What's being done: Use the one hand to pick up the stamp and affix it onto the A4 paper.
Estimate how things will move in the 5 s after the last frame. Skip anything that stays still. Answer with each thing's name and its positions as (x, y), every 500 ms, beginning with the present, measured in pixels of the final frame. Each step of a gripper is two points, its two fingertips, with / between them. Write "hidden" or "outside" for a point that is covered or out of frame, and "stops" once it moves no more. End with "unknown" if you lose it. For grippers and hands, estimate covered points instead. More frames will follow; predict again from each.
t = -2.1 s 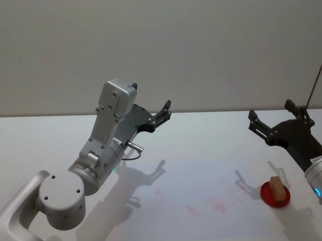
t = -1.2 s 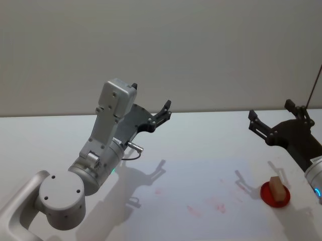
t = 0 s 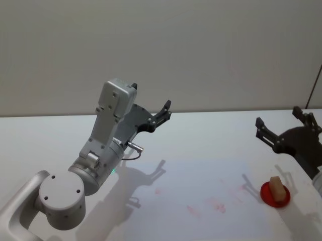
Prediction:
wooden block stamp: (277, 190) (277, 190) (277, 190) (277, 190) (277, 190) (277, 190) (277, 190) (277, 190) (277, 190) (275, 189) (273, 180)
robot's right gripper: (258, 122)/(293, 111) (267, 148)/(301, 137) (272, 164)/(307, 153) (270, 174)/(304, 164) (266, 186)/(298, 177) (266, 192)/(298, 185) (263, 194)/(295, 187) (260, 194)/(292, 187) (259, 190)/(282, 185) (263, 187)/(273, 185) (267, 179)/(274, 177)

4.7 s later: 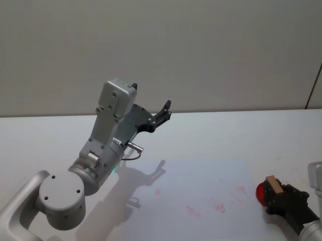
wooden block stamp: (273, 188) (273, 175) (263, 166) (248, 166) (239, 170) (236, 173) (236, 173) (237, 164) (247, 164) (261, 167) (268, 179)
robot's right gripper: (265, 185)/(273, 184) (265, 172)/(273, 170) (254, 162)/(262, 160) (240, 162)/(247, 160) (232, 166)/(238, 164) (230, 171)/(236, 168) (229, 171)/(235, 168) (229, 162)/(235, 160) (236, 152)/(243, 149) (252, 162)/(259, 159) (262, 175)/(268, 172)

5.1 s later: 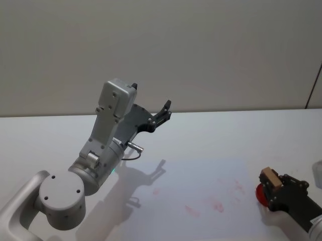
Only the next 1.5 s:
wooden block stamp: (270, 182) (269, 185) (269, 188) (269, 190)
robot's right gripper: (262, 178)/(269, 175) (263, 187)/(269, 184) (262, 188)/(269, 185) (259, 190)/(269, 185)

